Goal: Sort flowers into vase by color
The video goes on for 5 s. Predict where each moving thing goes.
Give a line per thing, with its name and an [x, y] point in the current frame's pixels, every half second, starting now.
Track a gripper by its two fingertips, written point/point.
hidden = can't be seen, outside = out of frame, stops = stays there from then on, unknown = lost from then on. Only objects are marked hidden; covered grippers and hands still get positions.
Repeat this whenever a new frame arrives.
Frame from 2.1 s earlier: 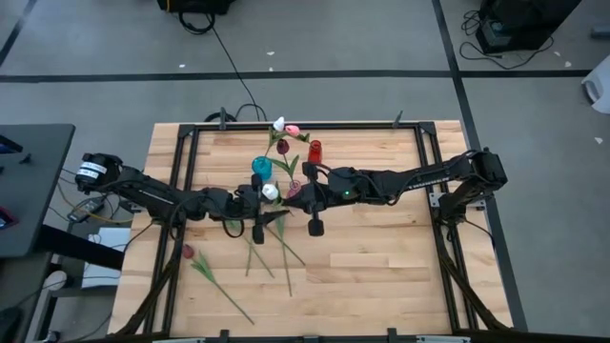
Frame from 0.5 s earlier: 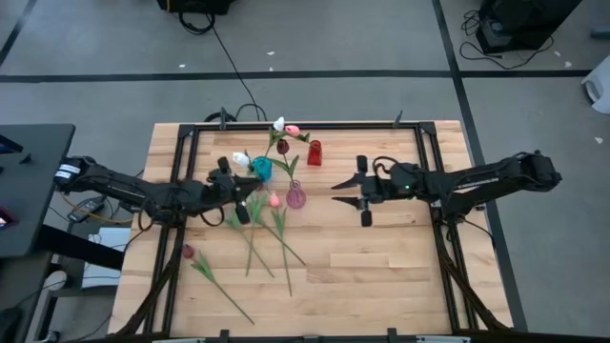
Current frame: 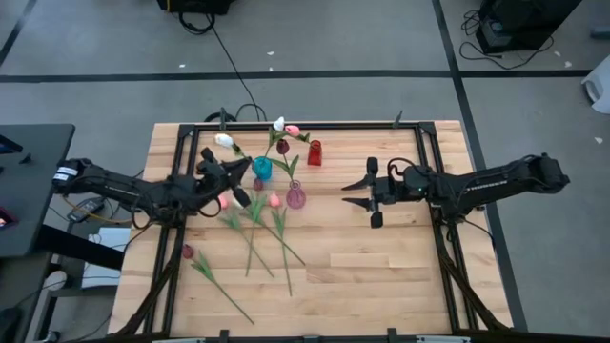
white tulip: [248, 160] [252, 145] [258, 144] [261, 148] [259, 153] [258, 158] stops
dark purple tulip: [254, 221] [254, 221] [254, 221] [254, 221] [254, 221] [254, 221] [254, 221] [254, 221] [255, 222] [264, 224] [270, 226]
robot's left gripper: [251, 158]/[252, 158] [255, 144]/[255, 144] [262, 148]/[262, 148] [264, 155]/[265, 155] [256, 153]/[264, 159] [247, 172]/[255, 178] [250, 233]/[257, 239] [235, 237]/[245, 239] [234, 233]/[243, 233] [236, 236]/[237, 236] [232, 240]/[233, 241]
robot's right gripper: [343, 199]/[342, 189] [344, 198]/[343, 188] [344, 199]/[343, 190] [344, 201]/[343, 192] [344, 201]/[343, 192] [344, 201]/[343, 192] [344, 189]/[344, 180] [344, 181]/[345, 172] stops

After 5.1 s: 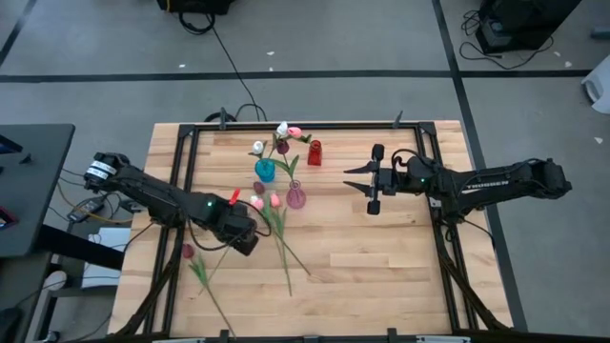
pink tulip: [234, 240] [255, 224] [281, 207] [308, 200] [325, 197] [331, 191] [335, 174] [324, 142] [317, 131] stops
pink tulip: [305, 141] [305, 141] [305, 141] [305, 141] [305, 141] [305, 141] [305, 141] [303, 138] [298, 131] stops
robot's left gripper: [235, 239]/[236, 240] [259, 220]/[260, 221] [294, 199]/[294, 200] [324, 190]/[324, 191] [333, 189]/[334, 190] [334, 188]/[336, 191] [311, 205]/[314, 216] [284, 211]/[286, 219] [272, 217]/[274, 224] stops
robot's right gripper: [343, 181]/[344, 172] [343, 182]/[344, 173] [343, 195]/[342, 186] [332, 200]/[331, 190] [329, 199]/[328, 190] [328, 192]/[328, 191] [329, 170]/[329, 170] [314, 131]/[314, 131] [312, 131]/[313, 131] [315, 126]/[315, 125] [313, 126]/[313, 125]

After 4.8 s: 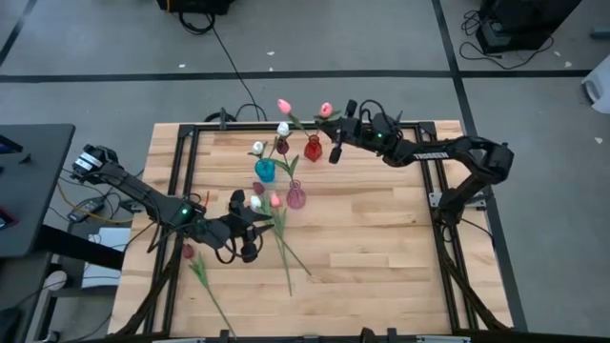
pink tulip: [321, 125] [317, 129] [320, 135] stops
robot's left gripper: [272, 217]/[274, 224] [272, 219]/[274, 226] [274, 233]/[277, 238] [260, 237]/[265, 240] [246, 259]/[251, 261] [232, 287]/[238, 289] [226, 299]/[232, 299] [221, 320]/[227, 321] [222, 326]/[227, 327] stops
robot's right gripper: [315, 123]/[315, 123] [312, 131]/[313, 129] [326, 137]/[330, 127] [346, 147]/[351, 138] [347, 146]/[352, 136] [345, 144]/[350, 134] stops

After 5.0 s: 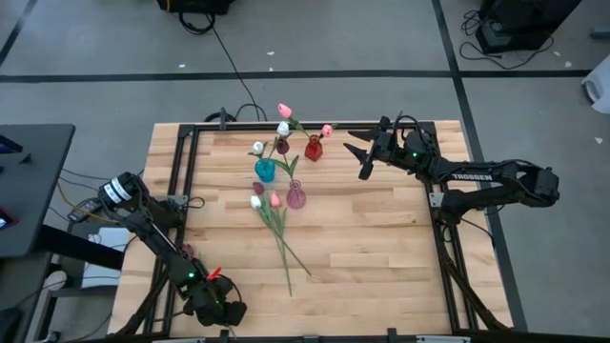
dark purple tulip: [206, 284] [206, 284] [206, 284] [206, 284] [206, 284] [206, 284] [206, 285] [212, 283] [215, 278] [219, 273] [219, 272]
robot's left gripper: [222, 325]/[228, 326] [218, 329]/[224, 331] [215, 327]/[220, 329] [211, 291]/[218, 292] [206, 291]/[213, 293] [207, 290]/[213, 291] [208, 293]/[211, 294] [210, 285]/[210, 285] [213, 254]/[213, 254] [214, 262]/[217, 262] [216, 273]/[225, 275]

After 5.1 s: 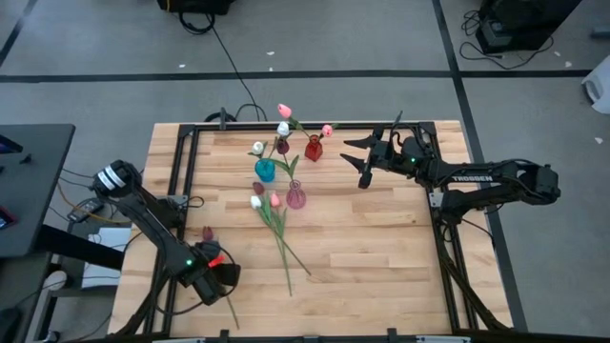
dark purple tulip: [219, 272] [217, 272] [232, 254] [247, 236] [261, 218] [297, 196] [308, 185] [304, 185] [284, 186] [284, 175] [290, 174]
robot's left gripper: [214, 274]/[224, 276] [215, 274]/[221, 275] [211, 272]/[211, 272] [226, 249]/[226, 249] [270, 209]/[270, 209] [312, 189]/[312, 189] [322, 178]/[322, 179] [319, 181]/[319, 181] [296, 175]/[296, 175] [288, 171]/[288, 171] [294, 173]/[294, 173]

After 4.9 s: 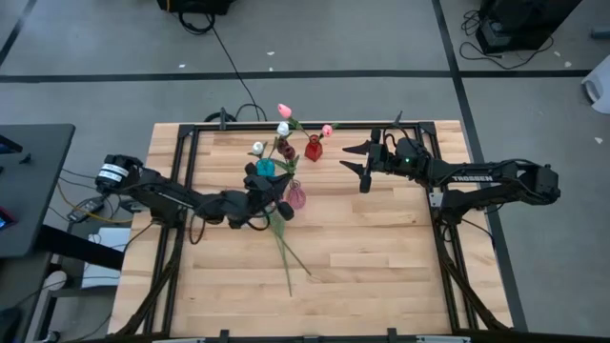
white tulip: [261, 160] [261, 160] [261, 160] [261, 160] [261, 160] [262, 160] [264, 159] [269, 158] [275, 155] stops
dark purple tulip: [290, 173] [293, 177] [298, 176] [303, 174] stops
dark purple tulip: [272, 226] [272, 226] [272, 226] [272, 226] [272, 226] [271, 225] [269, 221] [268, 220] [269, 224] [278, 225] [298, 213]
blue glass vase: [265, 170] [265, 170] [265, 170] [265, 170] [265, 170] [266, 169] [269, 166] [273, 163] stops
white tulip: [274, 148] [274, 148] [274, 148] [274, 148] [274, 148] [274, 147] [279, 144] [284, 139] [288, 134] stops
robot's left gripper: [293, 172]/[293, 172] [296, 175]/[296, 175] [290, 178]/[297, 185] [277, 207]/[284, 214] [269, 225]/[277, 229] [270, 223]/[278, 223] [269, 219]/[274, 220] [270, 220]/[271, 220] [269, 223]/[269, 223] [276, 241]/[276, 241] [304, 218]/[304, 218]
robot's right gripper: [340, 162]/[342, 150] [340, 162]/[342, 150] [340, 162]/[342, 150] [340, 162]/[343, 150] [340, 162]/[342, 151] [339, 163]/[342, 151] [339, 163]/[342, 152] [339, 163]/[342, 152] [339, 164]/[342, 152] [339, 171]/[340, 159] [340, 186]/[338, 173]

